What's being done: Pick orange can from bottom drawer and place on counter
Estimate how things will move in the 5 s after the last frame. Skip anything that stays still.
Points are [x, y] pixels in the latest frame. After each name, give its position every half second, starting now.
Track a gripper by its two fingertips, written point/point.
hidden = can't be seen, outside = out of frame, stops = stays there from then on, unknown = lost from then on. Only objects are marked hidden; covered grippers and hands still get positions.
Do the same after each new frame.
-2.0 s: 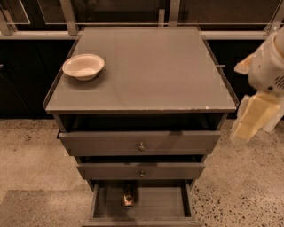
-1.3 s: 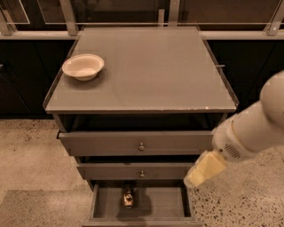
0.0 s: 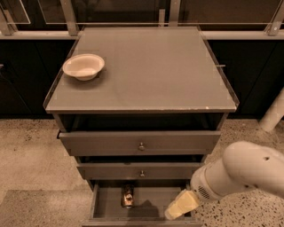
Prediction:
robot gripper: [168, 215]/[189, 185] [159, 212]/[183, 181] [158, 216]/[183, 183] [153, 218]/[180, 186] [149, 216]/[178, 186] [147, 215]/[178, 187] [143, 219]/[174, 194] [139, 222]/[170, 199] [138, 221]/[169, 199] [135, 218]/[166, 198] [129, 215]/[158, 198]

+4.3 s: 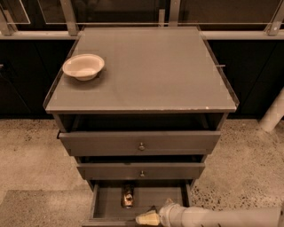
robot gripper: [137, 220]/[169, 199] [131, 216]/[160, 197] [125, 215]/[153, 198] [122, 213]/[150, 197] [116, 207]/[144, 192] [115, 208]/[143, 192] [113, 209]/[141, 193] [113, 207]/[138, 193] [118, 203]/[132, 195] [120, 202]/[134, 194] [123, 201]/[136, 193]

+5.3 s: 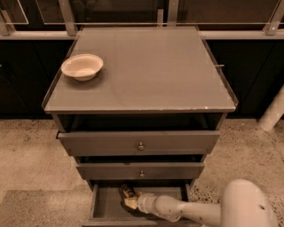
orange can: [130, 194] [143, 194] [154, 194] [162, 193] [165, 189] [171, 181] [182, 168] [185, 165] [188, 160] [187, 142] [187, 125]
robot gripper: [125, 201]/[138, 193] [138, 202]/[151, 194] [150, 203]/[163, 195] [159, 203]/[171, 194] [162, 200]/[174, 191] [168, 193]/[180, 183] [179, 180]/[192, 169] [182, 177]/[194, 165] [186, 172]/[198, 158] [187, 157]/[199, 140] [186, 141]/[200, 120]

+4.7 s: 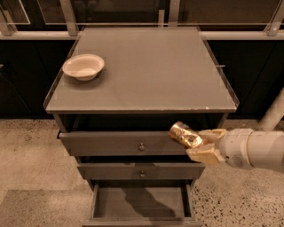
orange can: [187, 137] [188, 122] [189, 110] [187, 115] [186, 111] [185, 104] [176, 100] [174, 93] [172, 70] [174, 68] [174, 72]
robot gripper: [187, 152]/[199, 133] [187, 138]/[200, 116] [187, 129]/[202, 104] [185, 133]/[199, 109] [184, 129]/[197, 106] [184, 122]/[196, 100] [177, 116]/[186, 95] [176, 108]/[184, 87] [177, 85]/[184, 64] [177, 81]/[185, 61] [176, 86]/[185, 66]

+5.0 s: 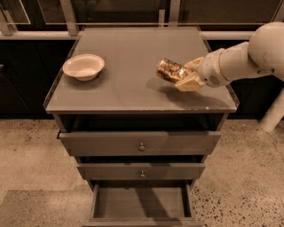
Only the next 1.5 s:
orange can: [174, 72] [171, 77] [170, 82] [169, 87]
robot gripper: [176, 86]/[185, 66] [174, 90]/[182, 70] [174, 96]/[188, 62] [174, 103]/[194, 55]

